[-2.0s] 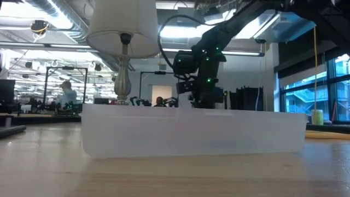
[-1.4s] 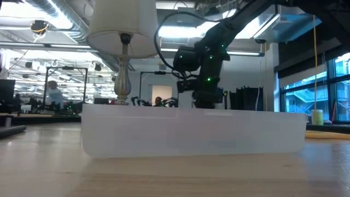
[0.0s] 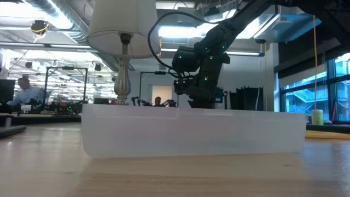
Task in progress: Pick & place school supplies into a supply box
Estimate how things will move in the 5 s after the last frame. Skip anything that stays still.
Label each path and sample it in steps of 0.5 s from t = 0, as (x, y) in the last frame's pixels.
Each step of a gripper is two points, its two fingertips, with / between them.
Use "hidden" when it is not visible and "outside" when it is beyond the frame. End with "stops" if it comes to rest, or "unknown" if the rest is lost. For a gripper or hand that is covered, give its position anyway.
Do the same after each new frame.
yellow pencil: hidden hidden hidden hidden (309, 136) (315, 137) (322, 138) stops
robot's right gripper: (200, 136)/(200, 136) (199, 137)/(200, 137) (207, 137)/(207, 137) (244, 138)/(244, 138) (282, 141)/(282, 141) (297, 143)/(297, 142) (330, 143)/(330, 143) (339, 144)/(338, 144) (336, 144)/(334, 144) (330, 138)/(326, 138) (339, 130)/(334, 130)

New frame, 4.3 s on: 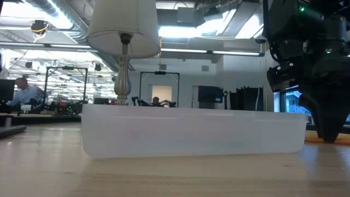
yellow pencil: (324, 138) (324, 138) (324, 138) (324, 138) (324, 138) (324, 138) (324, 138) (324, 138) (324, 138) (322, 137) (317, 133)
robot's right gripper: (336, 144)/(332, 144) (334, 132)/(329, 131) (313, 93)/(307, 96) (265, 16)/(257, 26) (266, 70)/(255, 75) (264, 95)/(255, 99) (268, 122)/(258, 122) (268, 125)/(258, 127) (269, 137)/(259, 137) (269, 140)/(267, 140) (274, 121)/(274, 121)

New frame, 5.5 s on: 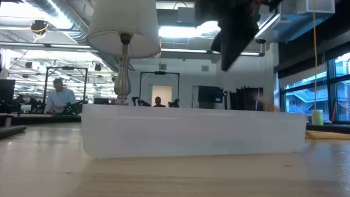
robot's right gripper: (225, 63)/(225, 63) (262, 67)/(260, 68) outside outside outside outside outside outside outside outside outside

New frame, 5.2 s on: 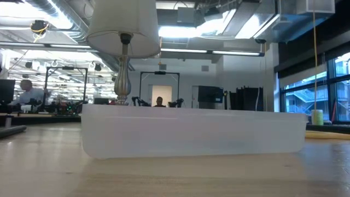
translucent white plastic box: (194, 132) (194, 132) (194, 132) (194, 132) (194, 132) (194, 132) (194, 132) (189, 132) (179, 131) stops
yellow pencil: hidden hidden hidden hidden (340, 118) (276, 98) (208, 77) (190, 101) hidden hidden hidden
robot's right gripper: outside outside outside outside outside outside (286, 48)/(285, 48) (256, 79)/(255, 80) (265, 102)/(261, 103) (268, 88)/(261, 91) (257, 31)/(250, 40)

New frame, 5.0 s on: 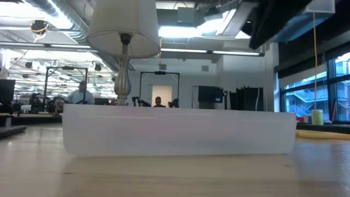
black pen: (11, 131) (11, 131) (11, 131) (11, 131) (11, 131) (11, 131) (11, 131) (11, 131) (11, 131) (7, 131) (5, 111)
robot's left gripper: outside outside outside (81, 17)/outside (0, 50)/outside outside outside outside outside outside outside
robot's right gripper: (258, 32)/(251, 40) (285, 30)/(277, 38) (291, 24)/(283, 32) (281, 29)/(276, 36) (281, 31)/(275, 38) stops

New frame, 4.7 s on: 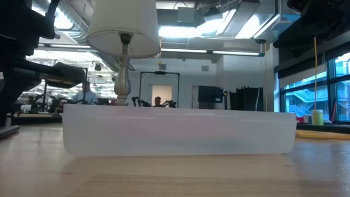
black pen: (5, 131) (5, 98) (73, 68) (147, 71) hidden hidden hidden hidden hidden hidden hidden
robot's left gripper: outside outside (85, 74)/(79, 72) (199, 51)/(199, 47) (201, 88)/(202, 86) (196, 110)/(197, 109) (194, 105)/(197, 100) (150, 57)/(144, 49) (95, 27)/(87, 21) (77, 14)/(62, 1) (82, 20)/(64, 3)
robot's right gripper: (280, 32)/(275, 39) (280, 32)/(275, 39) (280, 30)/(275, 37) (286, 33)/(280, 40) (293, 44)/(286, 50) (293, 45)/(286, 50) (293, 46)/(287, 51) (293, 45)/(287, 52) (284, 43)/(279, 49) stops

